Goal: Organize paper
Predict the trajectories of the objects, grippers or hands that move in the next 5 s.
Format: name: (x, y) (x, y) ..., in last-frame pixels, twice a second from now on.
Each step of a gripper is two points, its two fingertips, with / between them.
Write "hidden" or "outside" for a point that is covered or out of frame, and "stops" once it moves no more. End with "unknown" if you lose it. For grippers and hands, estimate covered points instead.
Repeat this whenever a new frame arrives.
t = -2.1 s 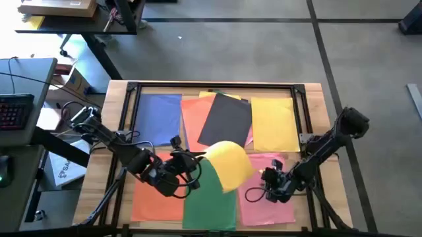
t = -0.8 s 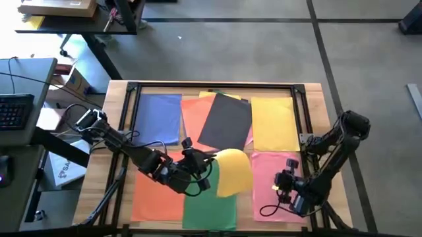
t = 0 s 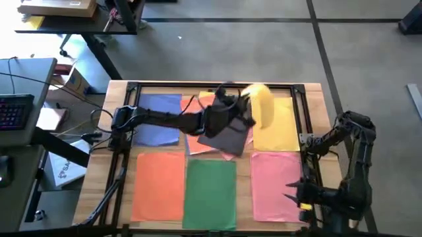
yellow paper sheet: (260, 105) (274, 106) (274, 116) (274, 121) (273, 118) (274, 121) (273, 120) (272, 118) (274, 115) (274, 122) (273, 122)
left gripper: (249, 94)/(250, 96) (258, 112)/(259, 113) (259, 123)/(260, 125) (260, 131)/(260, 133) (259, 128)/(260, 130) (260, 131)/(260, 133) (258, 133)/(259, 135) (258, 133)/(259, 135) (260, 130)/(261, 132) (260, 132)/(260, 134) (259, 133)/(259, 135)

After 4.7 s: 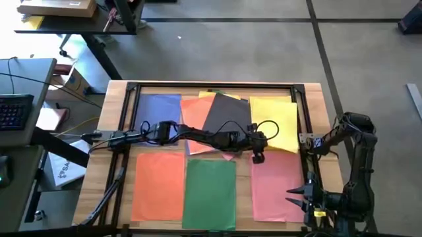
left gripper: (259, 134)/(260, 136) (259, 133)/(259, 135) (260, 131)/(260, 133) (258, 135)/(259, 140) (256, 141)/(257, 152) (256, 142)/(255, 156) (256, 140)/(253, 155) (255, 140)/(254, 155) (257, 140)/(259, 156) (257, 141)/(263, 161) (235, 164)/(241, 183)
right gripper: (286, 191)/(286, 198) (286, 191)/(286, 198) (286, 191)/(286, 198) (286, 191)/(286, 198) (286, 191)/(286, 198) (286, 191)/(286, 198) (286, 191)/(286, 198) (286, 191)/(286, 198) (285, 190)/(284, 198) (283, 189)/(282, 197) (277, 188)/(274, 197)

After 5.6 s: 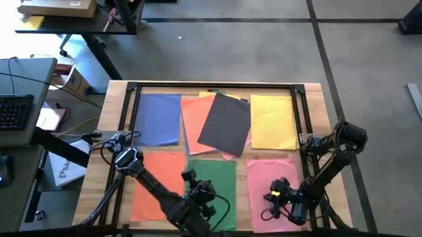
left gripper: (206, 192)/(214, 212) (208, 187)/(215, 208) (210, 181)/(216, 204) (201, 170)/(208, 190) (193, 158)/(201, 175) (188, 152)/(196, 168) (189, 153)/(197, 170) (190, 154)/(198, 171) (191, 155)/(199, 172) (193, 156)/(200, 173) (204, 154)/(209, 167)
right gripper: (270, 186)/(264, 197) (271, 186)/(264, 196) (273, 186)/(265, 196) (258, 169)/(252, 180) (242, 152)/(238, 164) (234, 144)/(232, 156) (239, 151)/(236, 158) (240, 152)/(238, 157) (240, 151)/(238, 156) (240, 150)/(237, 154) (235, 150)/(233, 153)

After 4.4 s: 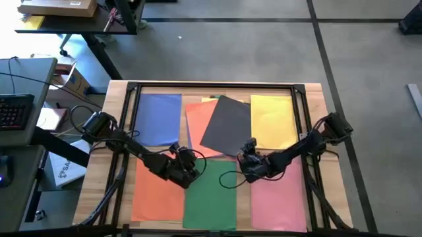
dark navy paper sheet: (229, 126) (226, 127) (224, 130) (223, 130) (217, 125) (187, 117) (175, 118) (170, 120) stops
left gripper: (192, 155)/(199, 173) (201, 155)/(207, 168) (213, 152)/(217, 161) (212, 152)/(214, 155) (204, 140)/(205, 142) (181, 132)/(183, 133) (175, 136)/(177, 138) (172, 138)/(180, 144) (178, 147)/(190, 158) (182, 152)/(195, 165) (184, 152)/(196, 164)
right gripper: (241, 151)/(238, 155) (236, 150)/(234, 153) (231, 151)/(230, 153) (231, 153)/(229, 155) (240, 151)/(232, 155) (243, 152)/(235, 157) (242, 153)/(234, 158) (233, 157)/(228, 165) (225, 160)/(223, 174) (224, 155)/(223, 173) (227, 149)/(225, 166)

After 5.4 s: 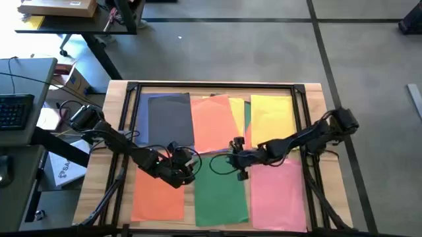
left gripper: (186, 151)/(197, 163) (191, 154)/(201, 166) (193, 155)/(202, 168) (196, 148)/(204, 161) (199, 137)/(206, 149) (203, 129)/(209, 140) (205, 129)/(211, 140) (206, 130)/(212, 140) (206, 130)/(212, 140) (208, 129)/(212, 139) (213, 131)/(214, 141)
right gripper: (231, 145)/(227, 161) (228, 150)/(227, 167) (225, 157)/(225, 176) (226, 154)/(226, 171) (230, 148)/(229, 162) (233, 142)/(231, 154) (233, 138)/(232, 148) (233, 134)/(232, 143) (233, 136)/(231, 145) (234, 135)/(232, 141) (234, 136)/(233, 139)

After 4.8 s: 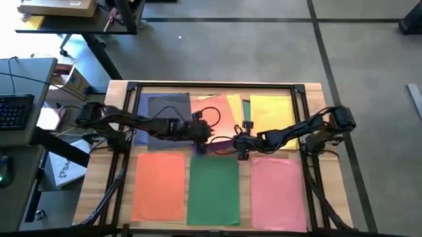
orange paper sheet: (213, 120) (213, 121) (214, 122) (212, 131) (197, 166) (173, 185) (159, 181) (158, 177) (158, 173) (159, 174) (159, 177)
left gripper: (211, 128)/(212, 136) (215, 135)/(216, 145) (217, 139)/(217, 145) (209, 150)/(210, 152) (190, 182)/(191, 184) (165, 199)/(167, 201) (156, 201)/(157, 203) (157, 197)/(158, 199) (158, 189)/(159, 191) (158, 193)/(159, 195) (156, 198)/(158, 200)
right gripper: (234, 136)/(233, 140) (235, 135)/(233, 138) (235, 136)/(234, 138) (237, 139)/(235, 143) (241, 140)/(236, 149) stops

